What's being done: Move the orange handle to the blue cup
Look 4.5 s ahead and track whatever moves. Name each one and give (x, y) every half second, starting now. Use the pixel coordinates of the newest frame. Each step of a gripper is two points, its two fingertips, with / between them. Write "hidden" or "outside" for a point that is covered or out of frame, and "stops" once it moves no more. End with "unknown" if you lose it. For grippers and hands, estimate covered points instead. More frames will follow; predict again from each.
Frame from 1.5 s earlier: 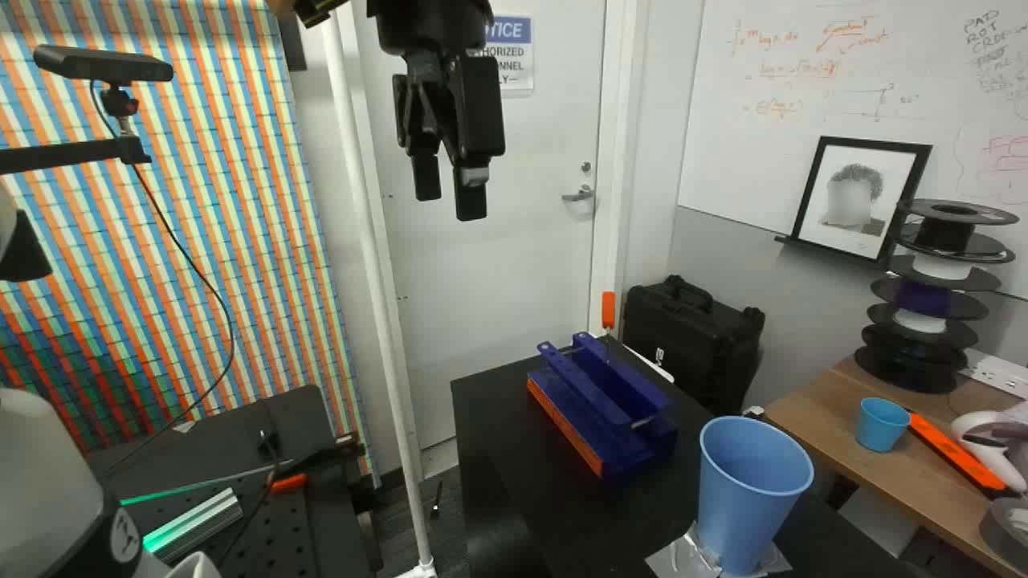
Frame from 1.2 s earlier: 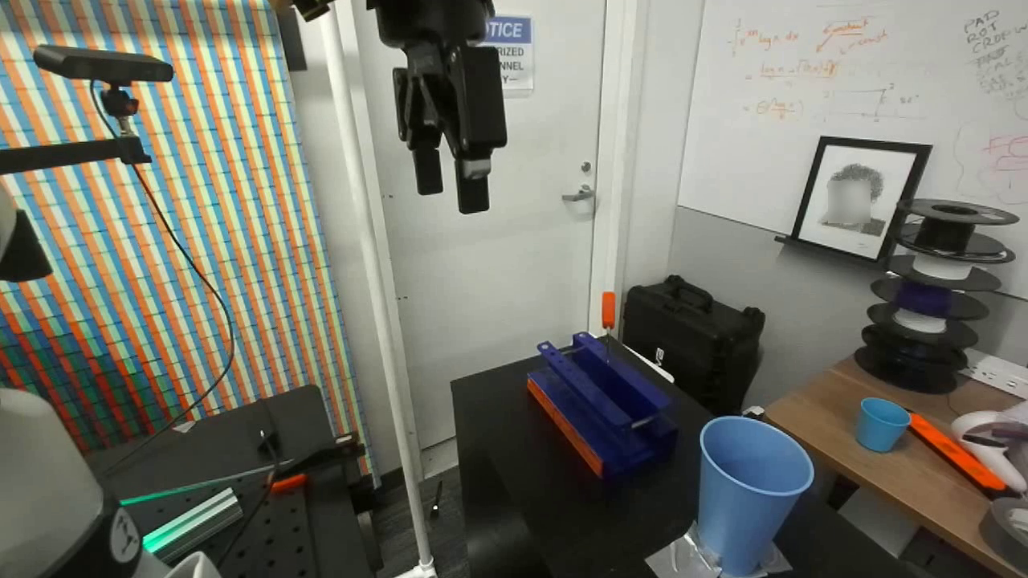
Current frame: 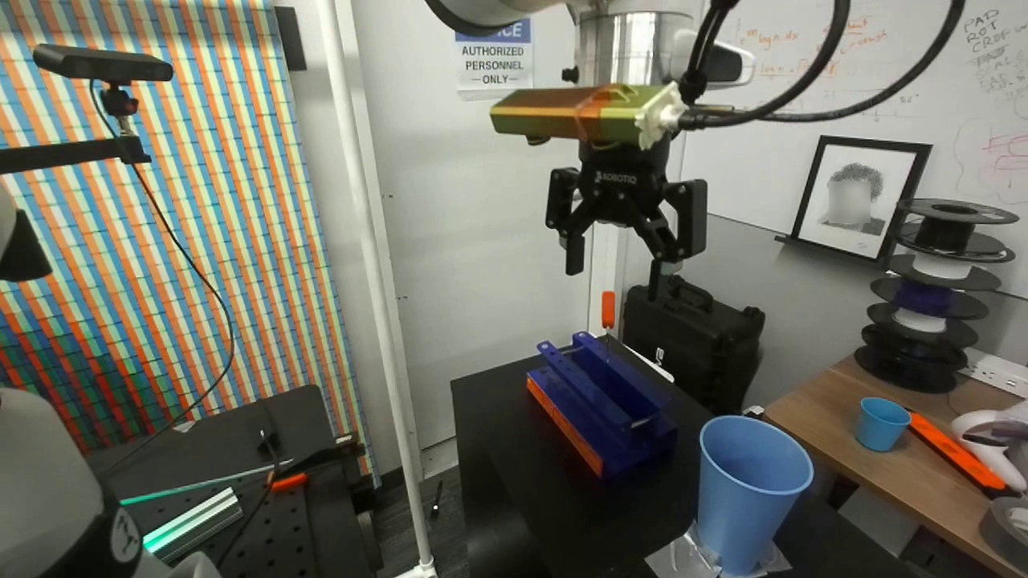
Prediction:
orange T-handle hex key: (609, 320) (609, 320) (609, 320) (609, 319) (609, 318) (615, 286) (625, 227) (692, 226) (727, 294) (700, 389)
gripper: (654, 299)/(577, 277) (654, 310)/(587, 293) (657, 331)/(593, 315) (625, 332)/(589, 324) (617, 324)/(604, 322) (625, 293)/(610, 291) (618, 227)/(603, 226) (725, 197)/(703, 196) (748, 312)/(725, 304) (717, 403)/(698, 391)

